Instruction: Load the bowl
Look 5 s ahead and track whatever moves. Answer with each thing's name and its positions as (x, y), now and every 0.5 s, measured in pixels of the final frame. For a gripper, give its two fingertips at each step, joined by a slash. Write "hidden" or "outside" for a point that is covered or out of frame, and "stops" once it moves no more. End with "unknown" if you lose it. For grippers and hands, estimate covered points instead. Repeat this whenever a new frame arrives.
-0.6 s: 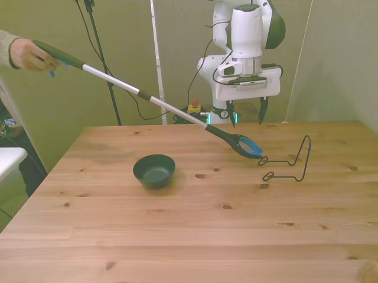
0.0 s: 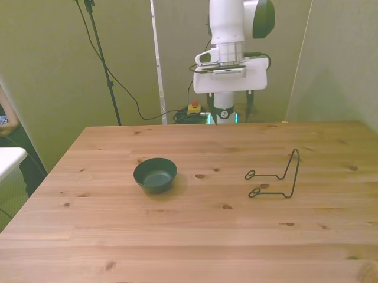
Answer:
dark green bowl: (155, 175) (155, 175) (155, 175) (155, 175) (155, 175) (156, 176) (176, 174) (209, 167) (247, 159) (271, 158) (279, 161)
gripper: (216, 122)/(243, 121) (174, 140)/(199, 142) (160, 166)/(184, 169) (159, 176)/(183, 180) (166, 178)/(180, 181) (172, 181)/(180, 183) (187, 176)/(187, 176) (229, 151)/(229, 151) (266, 135)/(266, 135) (282, 143)/(282, 143) (291, 145)/(291, 145)

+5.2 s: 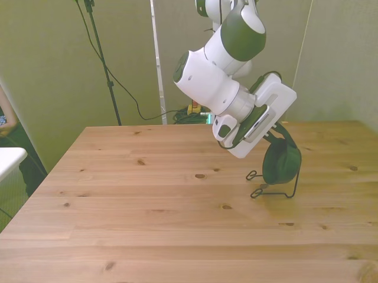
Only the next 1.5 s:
dark green bowl: (282, 162) (281, 166) (280, 170) (280, 173)
gripper: (293, 146)/(293, 146) (294, 149)/(294, 149) (293, 152)/(297, 148) (287, 154)/(303, 139)

